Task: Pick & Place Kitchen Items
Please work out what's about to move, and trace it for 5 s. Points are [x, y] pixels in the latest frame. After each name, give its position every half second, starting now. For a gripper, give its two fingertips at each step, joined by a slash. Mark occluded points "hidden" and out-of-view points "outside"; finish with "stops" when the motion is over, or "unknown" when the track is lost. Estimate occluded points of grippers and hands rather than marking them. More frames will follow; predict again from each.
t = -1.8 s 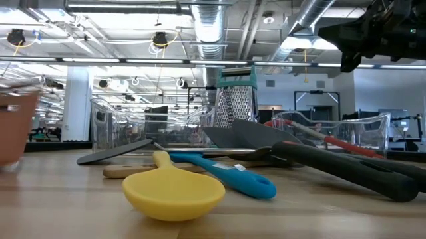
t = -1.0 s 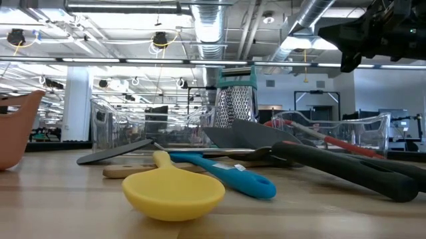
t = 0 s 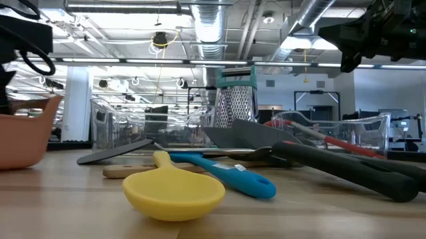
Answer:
pink plastic basket: [24, 135] [33, 136] [44, 127] [47, 115] [49, 122] [51, 135] stops
robot's left gripper: [14, 134]/[14, 134] [44, 147]/[44, 147] [42, 147]/[42, 147] [17, 155]/[17, 155] [38, 144]/[38, 143] [49, 113]/[49, 113] [96, 40]/[96, 40] outside outside [92, 7]/[92, 7] outside
robot's right gripper: [318, 32]/[318, 32] [318, 32]/[318, 32] [318, 33]/[318, 33] [318, 33]/[318, 33] [318, 33]/[318, 33] [318, 34]/[318, 34] [318, 34]/[318, 34] [318, 35]/[318, 35] [318, 35]/[318, 35] [320, 26]/[320, 26] [294, 34]/[294, 34]

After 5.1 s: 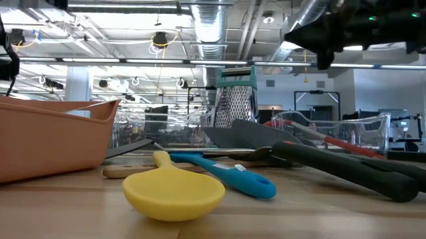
silver metal knife: [236, 153] [236, 153] [236, 153] [236, 153] [236, 153] [239, 151] [241, 149] [240, 144] [242, 129] [245, 95] [245, 62]
grey turner with black handle: [311, 159] [311, 159] [311, 159] [311, 159] [311, 159] [309, 159] [306, 158] [304, 158] stops
robot's right gripper: [283, 39]/[283, 39] [250, 54]/[250, 54] [297, 96]/[297, 96] [292, 127]/[292, 127] [291, 134]/[283, 133] [289, 163]/[284, 159] [289, 175]/[285, 171] [284, 167]/[284, 167] [278, 140]/[278, 140] [281, 92]/[281, 92] [277, 69]/[277, 69]

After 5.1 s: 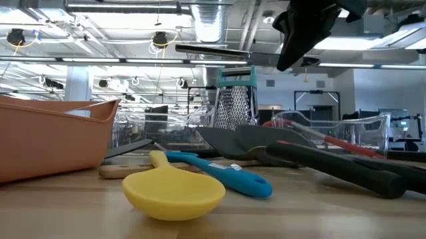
silver metal knife: [245, 56] [244, 55] [246, 60] [246, 63] [246, 64] [246, 64] [246, 64] [245, 64] [234, 55] [199, 35] [155, 21]
robot's left gripper: outside [186, 36]/[186, 36] [201, 55]/[200, 49] [214, 63]/[214, 57] [223, 68]/[224, 64] [230, 76]/[231, 72] [231, 73]/[231, 73] [232, 72]/[232, 72] [231, 72]/[231, 72] [172, 34]/[172, 34] [127, 14]/[127, 14]
robot's right gripper: [279, 71]/[279, 71] [279, 70]/[279, 70] [278, 72]/[278, 72] [277, 73]/[277, 73] [277, 73]/[277, 73] [277, 73]/[277, 73] [277, 73]/[277, 73] [280, 72]/[277, 71] [311, 31]/[304, 36] [320, 36]/[313, 37] [237, 54]/[236, 56]

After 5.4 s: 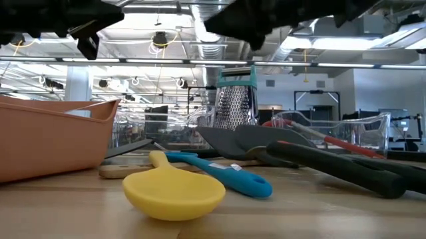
silver metal knife: [120, 10] [132, 1] [145, 1] [164, 2] [179, 2] [182, 1] [182, 1] [185, 4] [171, 6] [145, 7] [118, 8]
robot's left gripper: [122, 13]/[122, 13] outside outside outside [191, 4]/[191, 4] [190, 1]/[190, 1] [190, 1]/[190, 1] [190, 2]/outside [183, 2]/outside outside outside
robot's right gripper: [204, 23]/[206, 28] outside outside outside outside outside outside outside outside outside outside

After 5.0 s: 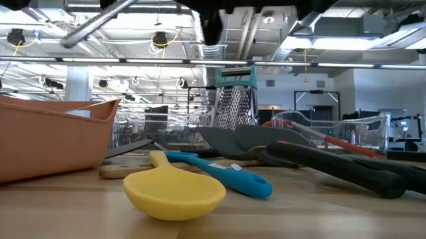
silver metal knife: [118, 8] [56, 34] [45, 65] [54, 92] [67, 121] stops
robot's right gripper: outside [77, 10]/[77, 10] [57, 58]/[57, 58] [66, 74]/[72, 83] [119, 32]/[126, 52] outside/[203, 1] [249, 61]/[249, 62] [247, 82]/[247, 82] [300, 111]/[300, 111] [315, 114]/[319, 117] [312, 139]/[326, 147]

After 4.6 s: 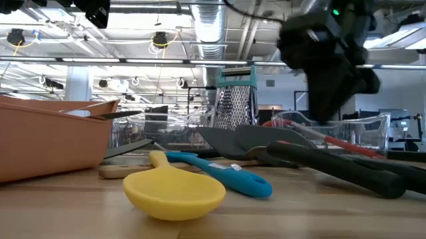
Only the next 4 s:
grey serving spoon with black handle: [326, 158] [326, 158] [326, 158] [321, 142] [310, 102] [311, 141] [312, 154] stops
grey turner with black handle: [303, 158] [303, 158] [303, 158] [303, 159] [302, 158] [294, 157] stops
wooden spoon: [182, 167] [182, 167] [182, 167] [173, 167] [174, 167] [162, 168] stops
robot's right gripper: [312, 120]/[319, 125] [321, 153]/[336, 160] [332, 178]/[347, 183] [347, 164]/[356, 167] [333, 93]/[335, 96] [319, 61]/[319, 61] [339, 136]/[342, 137] [338, 182]/[349, 182] [341, 178]/[346, 178]

